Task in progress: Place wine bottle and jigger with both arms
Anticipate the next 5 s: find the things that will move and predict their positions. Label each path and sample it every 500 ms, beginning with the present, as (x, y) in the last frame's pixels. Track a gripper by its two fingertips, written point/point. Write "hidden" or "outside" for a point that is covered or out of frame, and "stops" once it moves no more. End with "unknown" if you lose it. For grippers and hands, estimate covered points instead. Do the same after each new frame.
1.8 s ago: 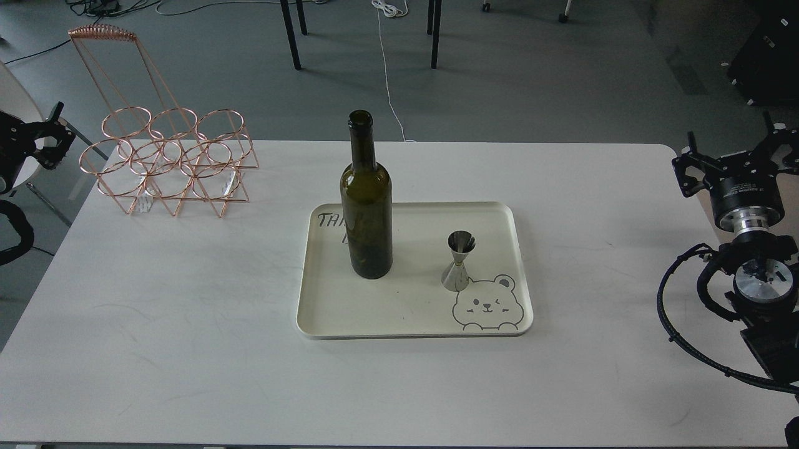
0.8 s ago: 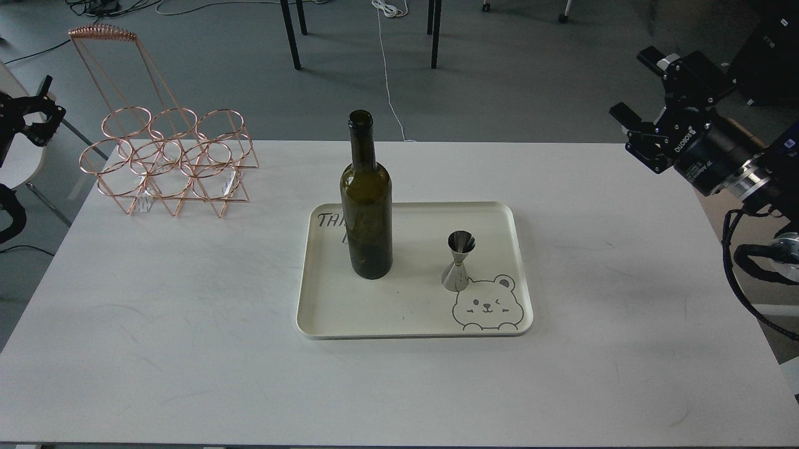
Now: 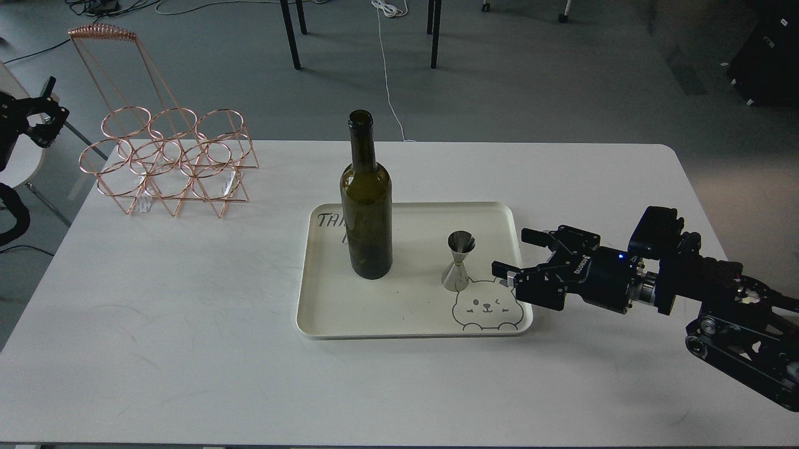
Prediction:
steel jigger: (458, 261) (458, 261) (455, 264) (453, 260) (460, 235) (553, 226) (646, 216) (647, 224) (636, 231) (629, 236) (626, 240)
robot's left gripper: outside/(45, 76) outside/(41, 75) outside/(40, 76) outside/(41, 76) outside/(40, 62) outside/(29, 43) outside/(30, 33) outside/(31, 20) outside/(11, 16) outside/(9, 14) outside/(4, 6)
robot's right gripper: (494, 269)/(520, 239) (455, 274)/(478, 246) (436, 276)/(453, 255) (440, 271)/(443, 267) (446, 239)/(447, 238) (559, 155)/(561, 154) (667, 193)/(669, 192) (632, 219)/(637, 218) (619, 227)/(628, 225) (612, 236)/(627, 233) (606, 240)/(635, 233)

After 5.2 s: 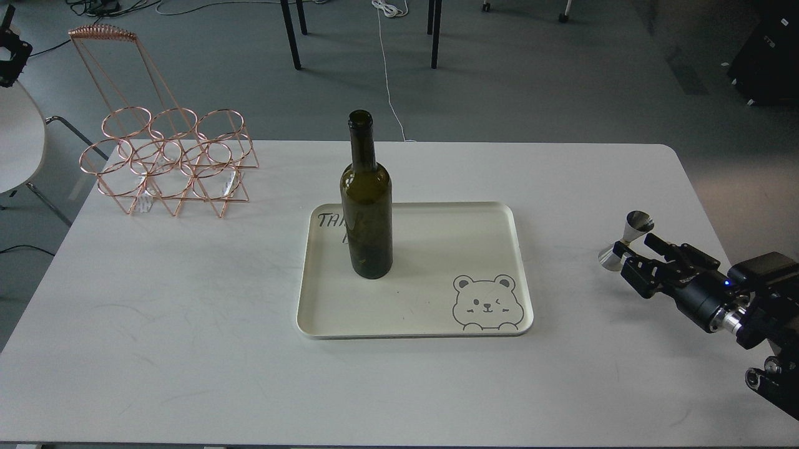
robot's left gripper: outside/(4, 5) outside/(4, 8) outside outside outside (275, 92)/(238, 94) (344, 148)/(304, 118) (381, 175)/(344, 145) (383, 158)/(348, 135) (382, 147)/(359, 133) (388, 147)/(369, 135)
robot's right gripper: (614, 245)/(643, 238) (660, 250)/(698, 240) (708, 78)/(743, 83) outside/(700, 22) outside/(730, 8) outside outside outside outside outside outside

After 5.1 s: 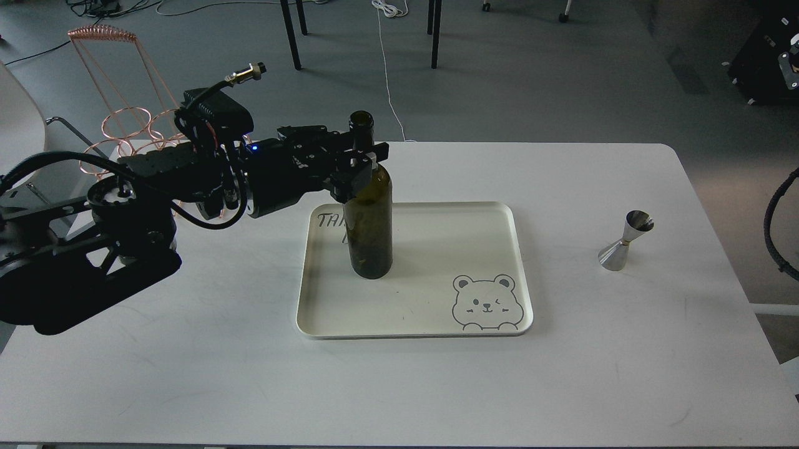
dark green wine bottle: (368, 205) (372, 205) (309, 163) (223, 110) (166, 75) (174, 79) (179, 81) (175, 80) (179, 90) (184, 102) (188, 113)
robot's left gripper: (388, 146)/(370, 135) (380, 139)/(374, 135) (321, 40)/(314, 37) outside outside outside outside outside outside (170, 13)/(159, 11) (180, 48)/(165, 45)

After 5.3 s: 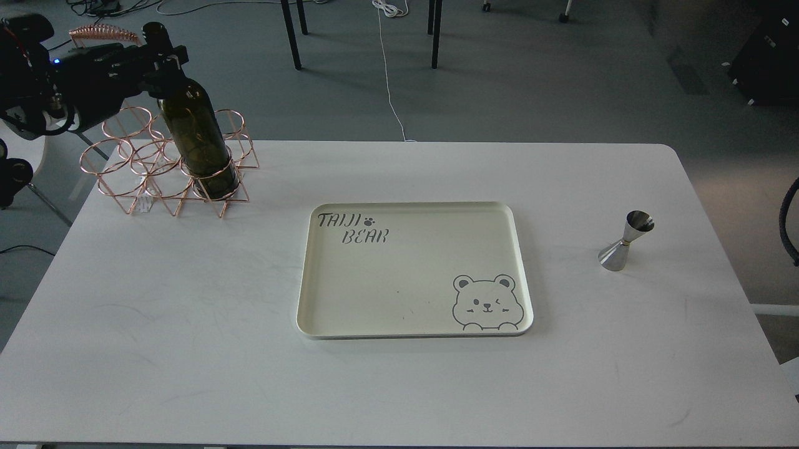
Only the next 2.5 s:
robot's left gripper: (186, 49)/(165, 44) (199, 43)/(150, 37) outside outside/(6, 6) outside/(19, 76) outside/(41, 105)
robot's right gripper: outside outside outside outside outside (791, 81)/(721, 109)

